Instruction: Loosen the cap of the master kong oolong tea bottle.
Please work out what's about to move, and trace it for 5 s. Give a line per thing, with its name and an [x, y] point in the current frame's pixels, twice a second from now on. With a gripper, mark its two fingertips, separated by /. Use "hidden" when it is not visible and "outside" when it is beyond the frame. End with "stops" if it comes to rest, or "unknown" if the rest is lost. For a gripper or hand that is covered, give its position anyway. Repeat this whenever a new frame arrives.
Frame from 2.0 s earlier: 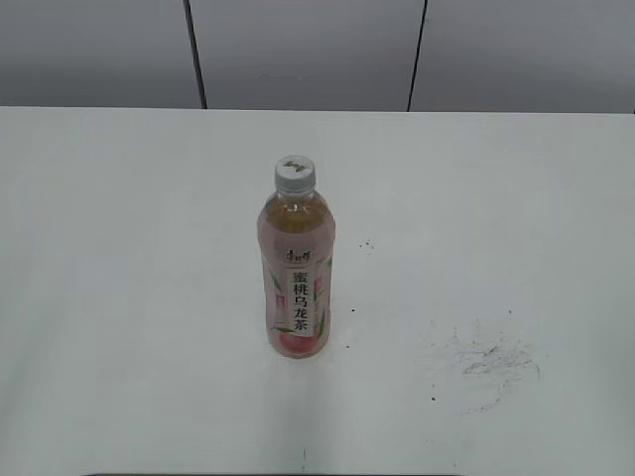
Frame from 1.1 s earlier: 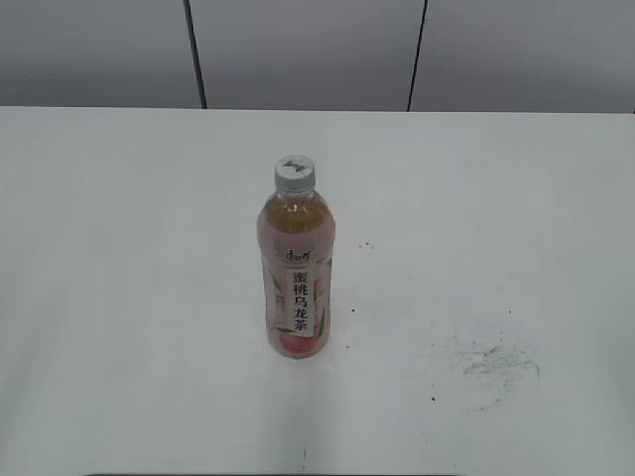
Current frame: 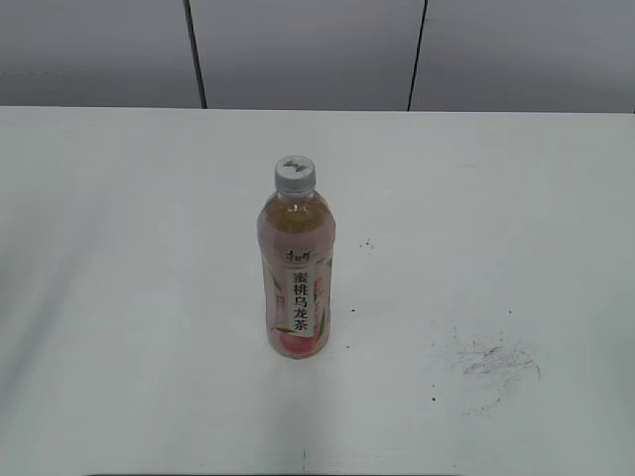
robot's left gripper: outside outside [44, 55]/[92, 59] [143, 88]/[179, 99] [197, 123]/[224, 151] [218, 155]/[243, 191] [240, 178]/[258, 216] [243, 171]/[261, 217] [262, 171]/[286, 217] [287, 188]/[307, 232] [333, 202]/[353, 246]

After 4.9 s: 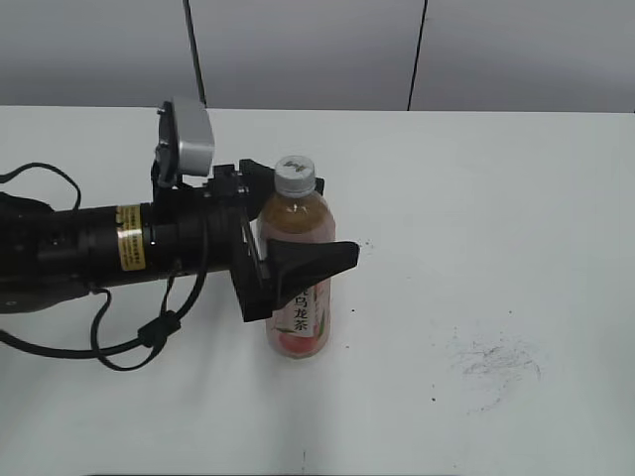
robot's left gripper: [333, 198]/[353, 245] [334, 208]/[350, 242] stops
robot's right gripper: outside outside outside outside [563, 92]/[600, 69] [331, 123]/[380, 108] [282, 170]/[332, 158] [264, 171]/[314, 160] [266, 170]/[316, 159] [280, 199]/[325, 187] [279, 197]/[321, 186]

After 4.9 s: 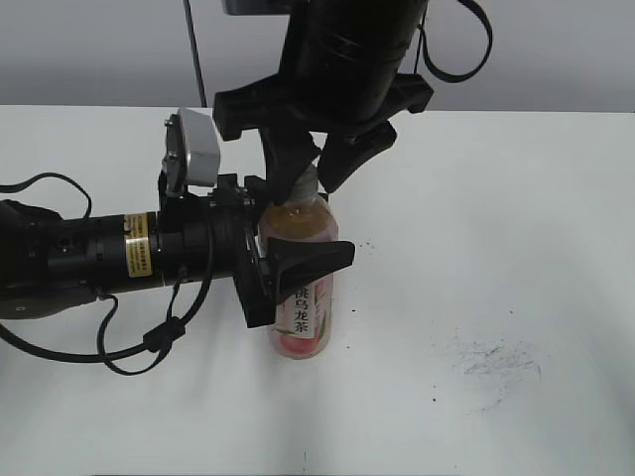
robot's right gripper: [280, 196]/[322, 186] [276, 198]/[317, 188] [273, 174]/[312, 165] [277, 187]/[317, 177] [274, 182]/[314, 174] [279, 196]/[318, 187] [285, 188]/[316, 181] [287, 192]/[313, 179] [300, 198]/[310, 175] [308, 198]/[311, 174] [272, 209]/[309, 175]

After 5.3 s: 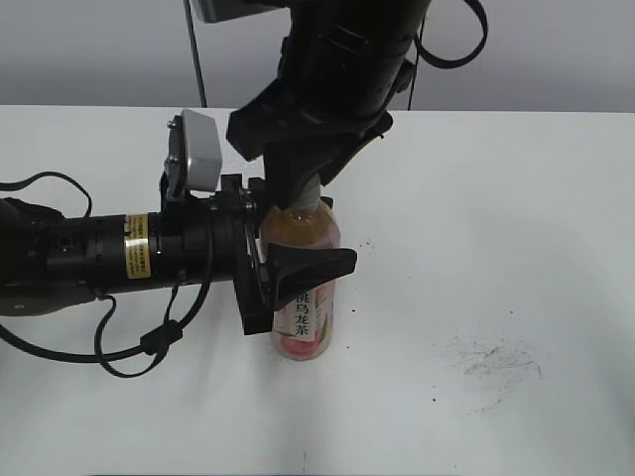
robot's right gripper: [282, 198]/[315, 179] [289, 198]/[308, 178] [303, 202]/[295, 174] [314, 197]/[283, 178] [315, 198]/[281, 177] [286, 214]/[305, 164] [276, 196]/[319, 179] [290, 194]/[314, 178] [305, 200]/[297, 172] [319, 194]/[285, 178] [323, 194]/[290, 174]

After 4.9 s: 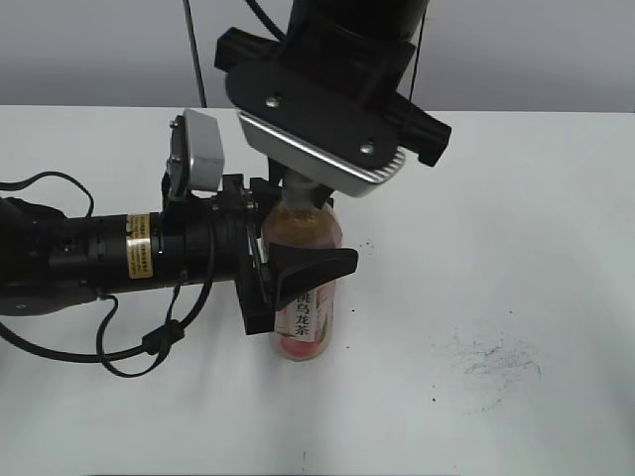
robot's right gripper: [323, 191]/[289, 177] [302, 216]/[300, 161] [285, 201]/[331, 180] [283, 195]/[327, 179] [287, 194]/[314, 181] [301, 202]/[297, 174] [317, 195]/[282, 181] [323, 190]/[287, 180] [325, 205]/[296, 170] [288, 202]/[315, 173] [276, 185]/[319, 174]

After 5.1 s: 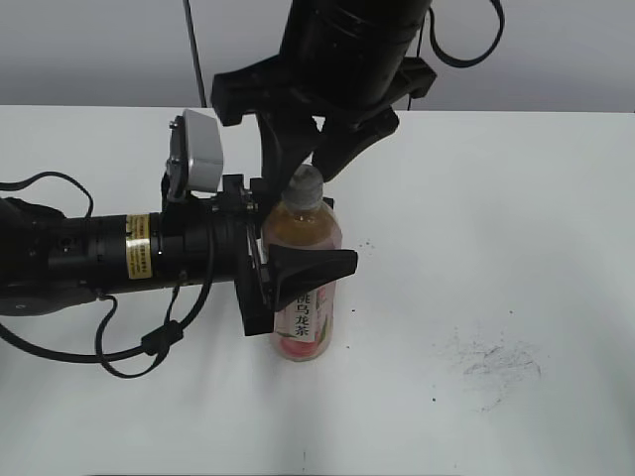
robot's right gripper: [276, 185]/[317, 174] [279, 190]/[318, 178] [279, 196]/[317, 183] [288, 199]/[314, 184] [306, 205]/[296, 177] [315, 194]/[279, 187] [315, 187]/[280, 187] [324, 209]/[267, 171] [287, 217]/[303, 165] [272, 201]/[322, 182] [293, 194]/[321, 181]

